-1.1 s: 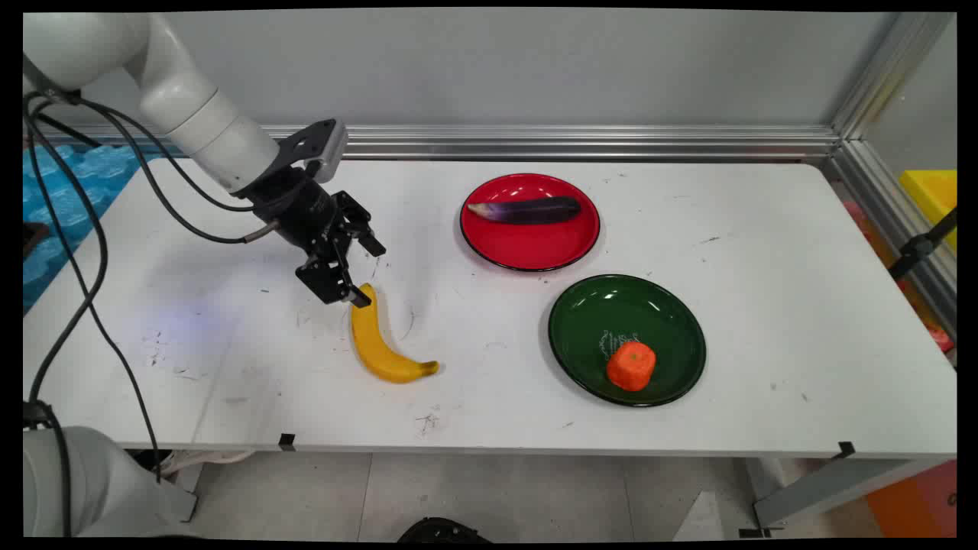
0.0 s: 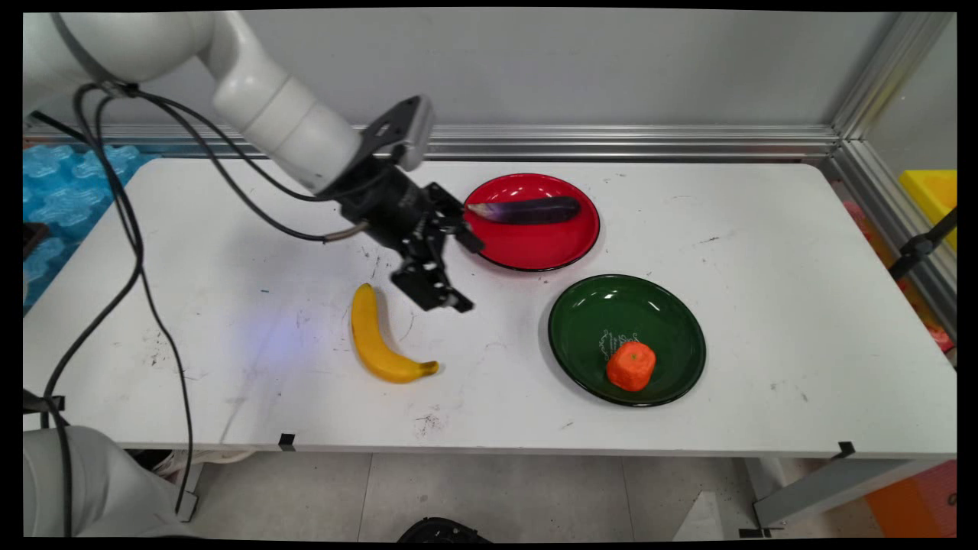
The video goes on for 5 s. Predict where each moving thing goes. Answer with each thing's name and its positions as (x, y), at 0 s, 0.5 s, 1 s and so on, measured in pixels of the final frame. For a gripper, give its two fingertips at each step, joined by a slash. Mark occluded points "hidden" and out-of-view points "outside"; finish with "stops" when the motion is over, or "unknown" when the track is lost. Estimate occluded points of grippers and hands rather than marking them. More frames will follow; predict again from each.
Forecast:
orange carrot piece: (631, 365) (631, 365) (631, 365) (631, 365) (631, 365) (631, 360) (632, 348) (632, 337) (616, 312) (586, 276) (555, 240)
black robot gripper: (466, 307)/(478, 247) (542, 327)/(549, 265) (589, 343)/(593, 281) (621, 357)/(621, 296) (627, 366)/(630, 307) (630, 367)/(634, 312) (630, 357)/(633, 309) (631, 347)/(632, 307) (615, 323)/(615, 287) (585, 286)/(586, 253) (555, 250)/(556, 218)

